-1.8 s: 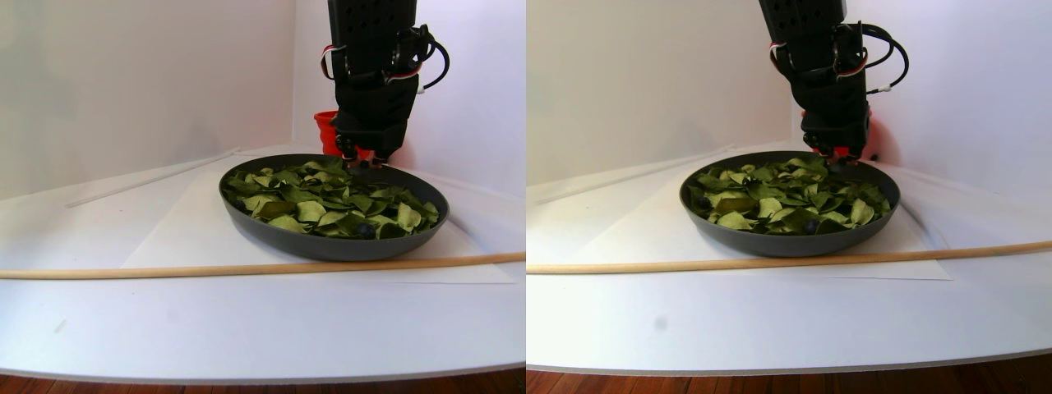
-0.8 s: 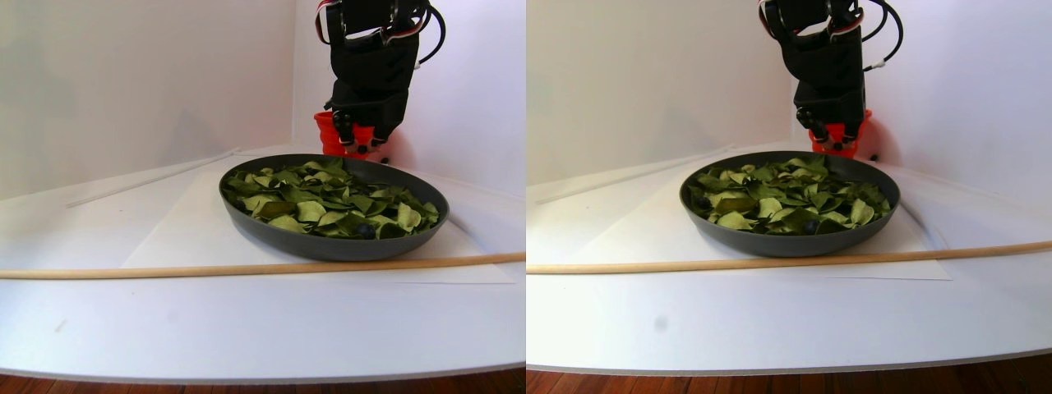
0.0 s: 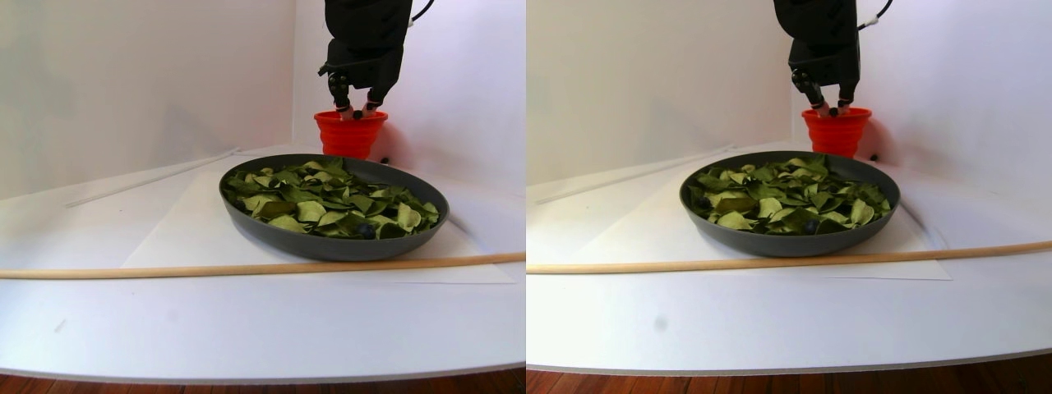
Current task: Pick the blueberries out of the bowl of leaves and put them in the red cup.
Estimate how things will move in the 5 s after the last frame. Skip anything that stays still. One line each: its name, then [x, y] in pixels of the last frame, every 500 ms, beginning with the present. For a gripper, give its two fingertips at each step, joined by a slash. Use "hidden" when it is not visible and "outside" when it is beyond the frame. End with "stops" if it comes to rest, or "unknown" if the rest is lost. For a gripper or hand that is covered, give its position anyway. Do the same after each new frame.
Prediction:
dark blueberry: [357, 115] [353, 96] [352, 94] hidden hidden hidden hidden hidden hidden hidden hidden
gripper: [345, 115]/[367, 113] [343, 97]/[363, 94] [342, 95]/[362, 92] [339, 100]/[361, 97] [336, 105]/[360, 102] [334, 107]/[360, 103] [334, 98]/[360, 94] [334, 102]/[362, 98] [335, 117]/[364, 115] [334, 112]/[363, 109] [336, 120]/[367, 117]

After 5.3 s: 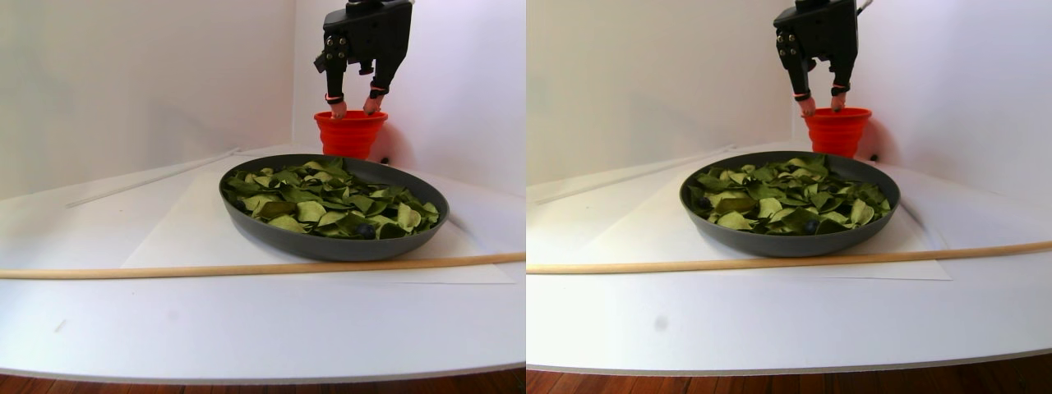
gripper: [339, 118]/[370, 113] [350, 131]/[385, 126] [355, 137]/[389, 133] [358, 144]/[393, 141] [355, 158]/[393, 156] [353, 172]/[389, 169] [352, 181]/[387, 178] [350, 187]/[385, 185] [346, 190]/[378, 189] stops

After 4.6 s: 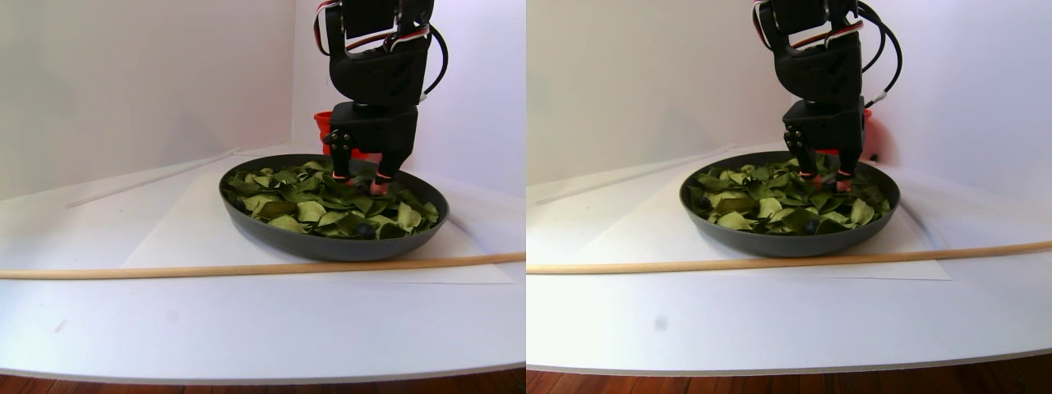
dark blueberry: [368, 192] [368, 192] [368, 192] [370, 193] [370, 194] [369, 185] [368, 173] [366, 153] [363, 134] [359, 124] [355, 108]
gripper: [344, 192]/[376, 194] [349, 193]/[379, 194] [354, 194]/[382, 194] [358, 194]/[380, 194] [360, 194]/[381, 195] [359, 185]/[380, 185] [357, 175]/[378, 173] [354, 155]/[376, 153] [351, 136]/[372, 132] [347, 126]/[369, 121] [345, 110]/[365, 105]

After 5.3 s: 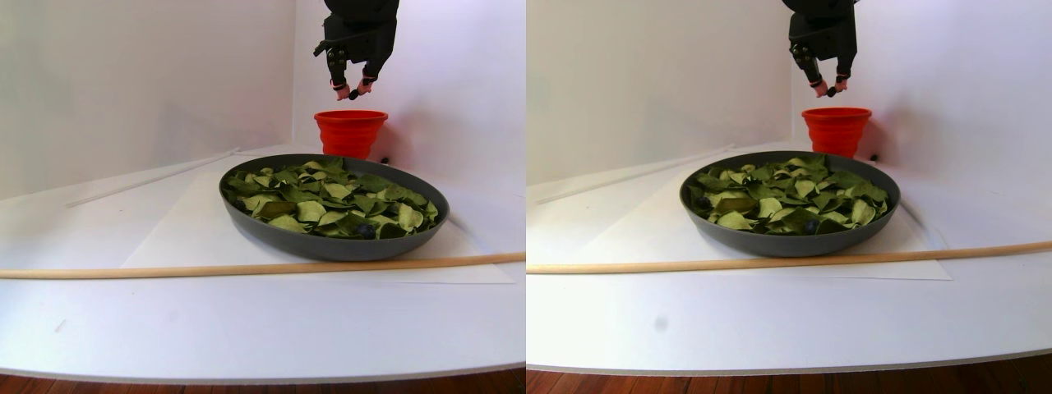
gripper: [344, 95]/[363, 90] [344, 99]/[363, 93] [340, 103]/[362, 97] [335, 107]/[360, 102] [322, 109]/[347, 104] [309, 111]/[334, 106] [298, 117]/[322, 113] [288, 126]/[311, 123] [280, 132]/[303, 128] [273, 136]/[296, 133] [270, 156]/[293, 154]

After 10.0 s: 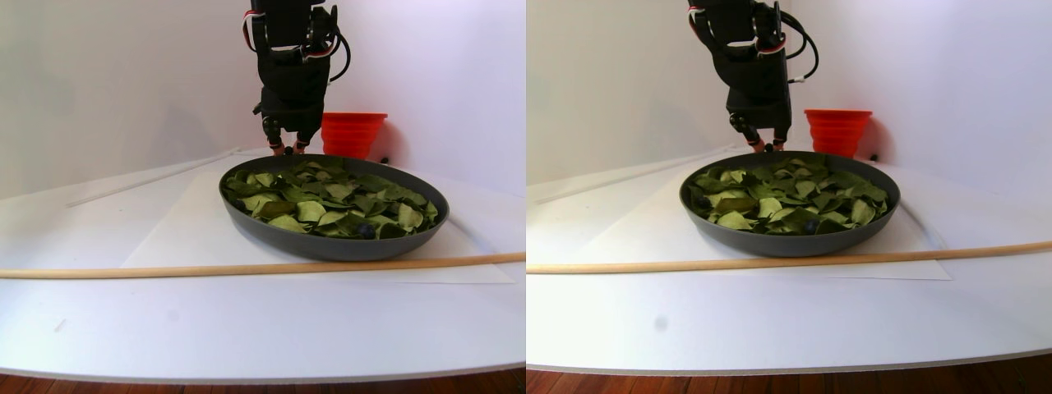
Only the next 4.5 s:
dark blueberry: [288, 151] [298, 130] [307, 112] [324, 102] [335, 82] [344, 97] [348, 98] hidden hidden hidden
gripper: [278, 153]/[299, 151] [288, 133]/[307, 128] [298, 115]/[319, 110] [314, 105]/[334, 100] [325, 85]/[347, 80] [334, 98]/[355, 94] stops

